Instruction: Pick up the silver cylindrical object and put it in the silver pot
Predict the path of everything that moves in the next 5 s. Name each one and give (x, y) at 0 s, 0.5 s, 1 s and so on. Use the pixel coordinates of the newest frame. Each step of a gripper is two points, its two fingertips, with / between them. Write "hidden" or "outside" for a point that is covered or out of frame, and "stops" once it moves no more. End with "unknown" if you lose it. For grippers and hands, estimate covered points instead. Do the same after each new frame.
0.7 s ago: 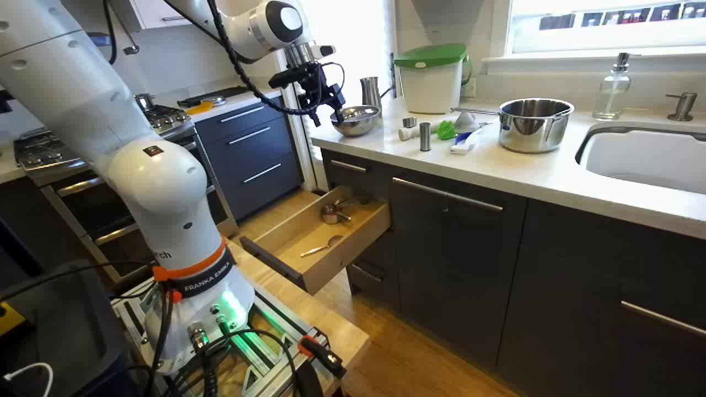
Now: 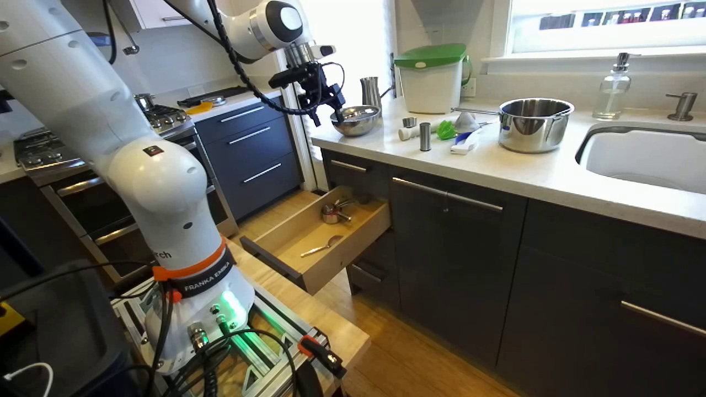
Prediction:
silver metal cylinder: (425, 137) (425, 137) (425, 137) (425, 137) (425, 137) (425, 137) (425, 137) (425, 137) (425, 137) (420, 127) (414, 115)
gripper: (342, 122)/(321, 126) (366, 115)/(347, 113) (404, 101)/(380, 88) (401, 104)/(377, 91) (431, 104)/(401, 100) (442, 96)/(414, 95) (440, 103)/(412, 101) (438, 121)/(412, 117) (436, 128)/(417, 125) (430, 129)/(420, 127) (421, 107)/(411, 105)

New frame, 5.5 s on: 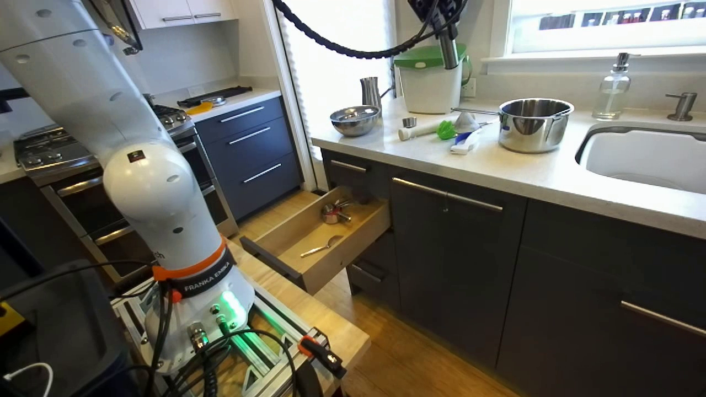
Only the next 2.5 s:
silver metal cylinder: (449, 52) (476, 58) (502, 65) (527, 70) (528, 65) (524, 75)
gripper: (454, 38)/(441, 38) outside (512, 3)/outside (538, 62)/(525, 58) (539, 59)/(527, 54) (532, 72)/(522, 66)

